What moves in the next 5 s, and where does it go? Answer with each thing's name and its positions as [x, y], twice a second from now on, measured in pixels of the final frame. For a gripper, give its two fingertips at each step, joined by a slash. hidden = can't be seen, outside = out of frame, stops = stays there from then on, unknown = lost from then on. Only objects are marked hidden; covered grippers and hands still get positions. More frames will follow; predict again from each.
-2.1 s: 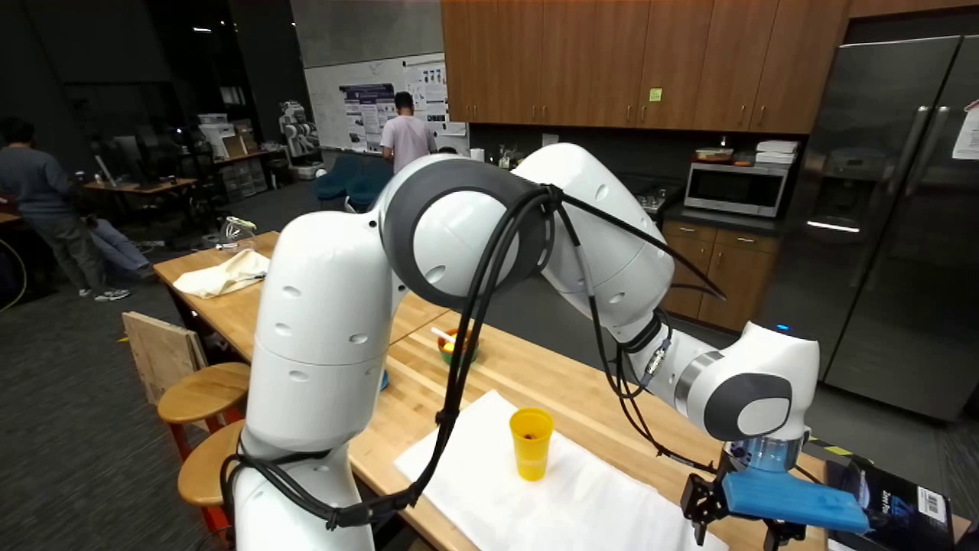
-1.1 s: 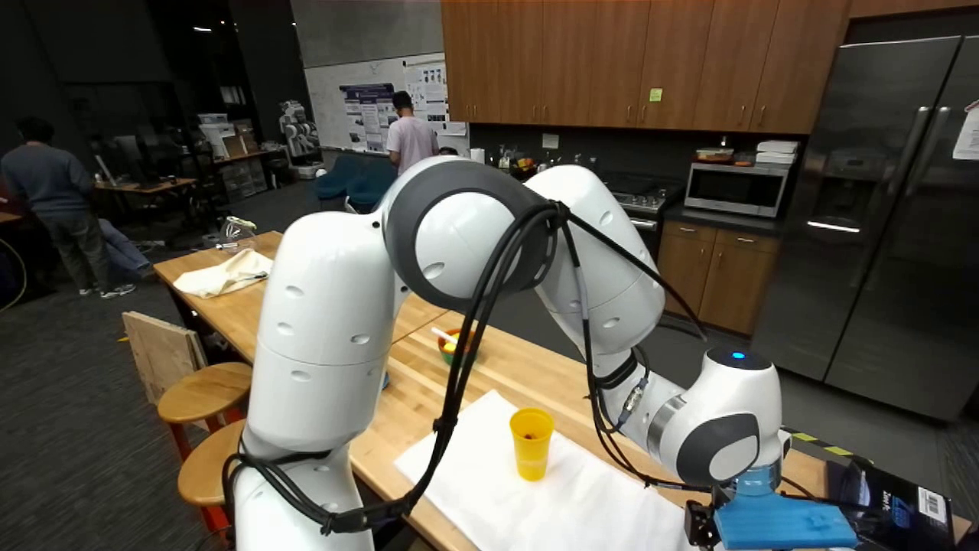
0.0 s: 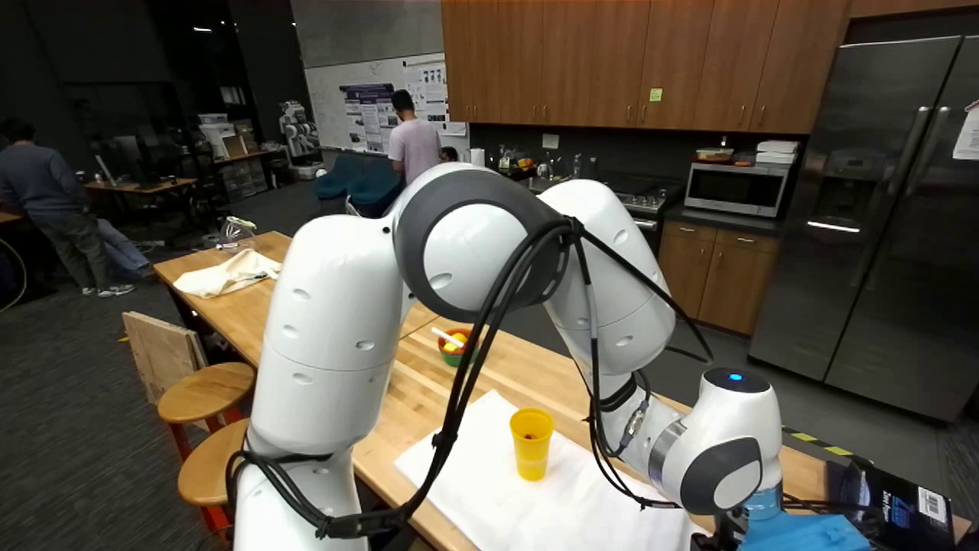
yellow block: hidden hidden hidden hidden hidden [769, 530] [741, 498] [690, 469] [643, 448] [626, 420] [634, 422]
gripper: outside outside outside outside outside [801, 545]/outside [767, 481]/[736, 501] [723, 460]/[701, 488] [655, 444]/[641, 475] [646, 406]/[637, 437] [648, 398]/[643, 429]

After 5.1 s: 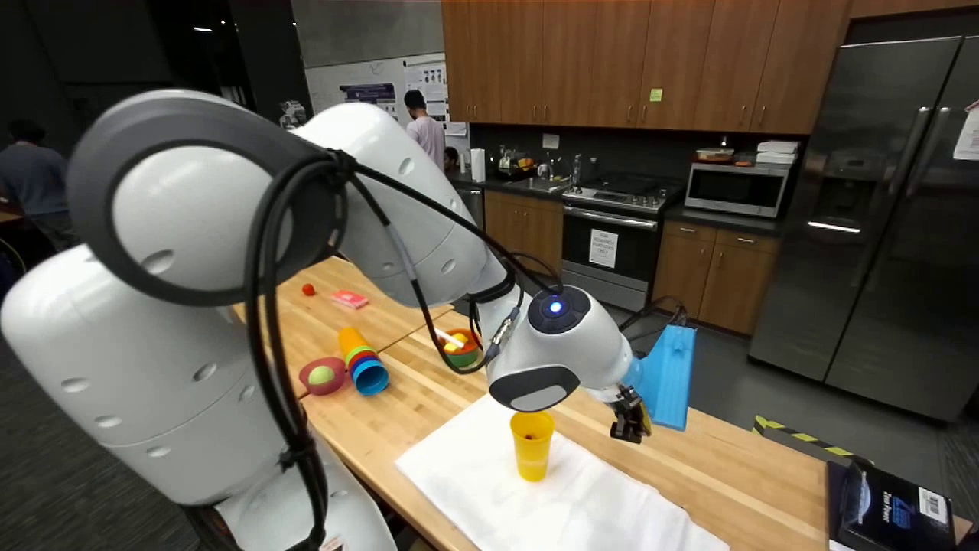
yellow block: [635, 422] hidden [620, 543] stops
gripper: [649, 399]/[644, 431] [665, 482]/[657, 515] [658, 549]/outside [639, 535]/outside [639, 526]/outside [661, 518]/outside [685, 503]/outside [731, 503]/outside [768, 498]/outside [763, 495]/outside [780, 546]/outside

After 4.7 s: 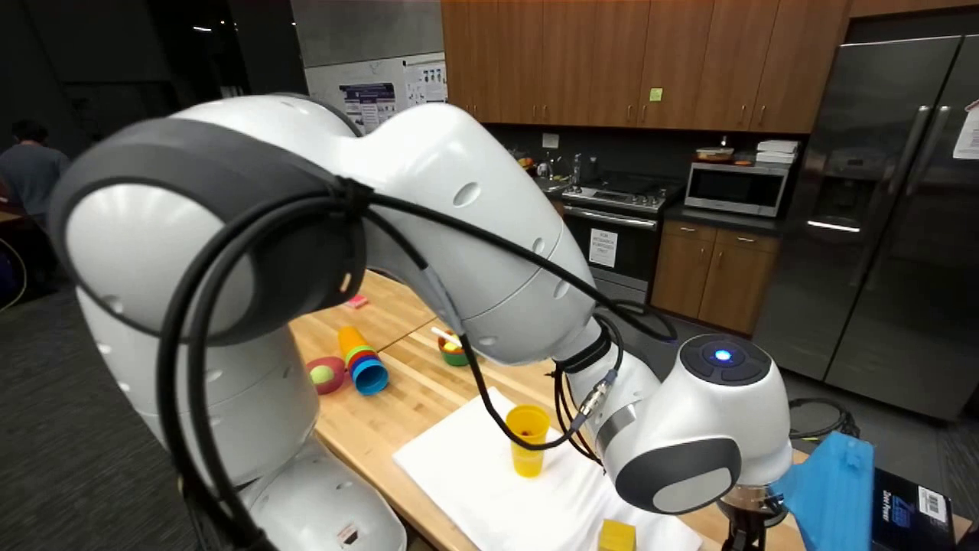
gripper: [765, 514]/outside outside outside outside outside outside outside/[577, 506] [580, 525]/[550, 457] [598, 508]/[557, 452] [605, 490]/[562, 439] [610, 488]/[567, 437]

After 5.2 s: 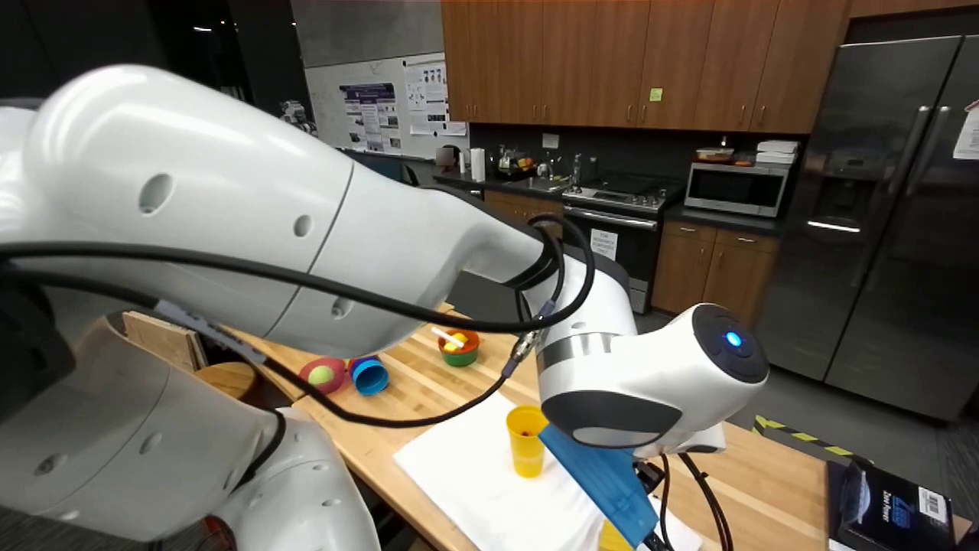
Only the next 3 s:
gripper: [609, 482]/[566, 433] [612, 419]/[564, 382] [631, 379]/[571, 362] [618, 327]/[559, 330] [590, 309]/[535, 319] [572, 327]/[520, 337] [594, 388]/[542, 382]

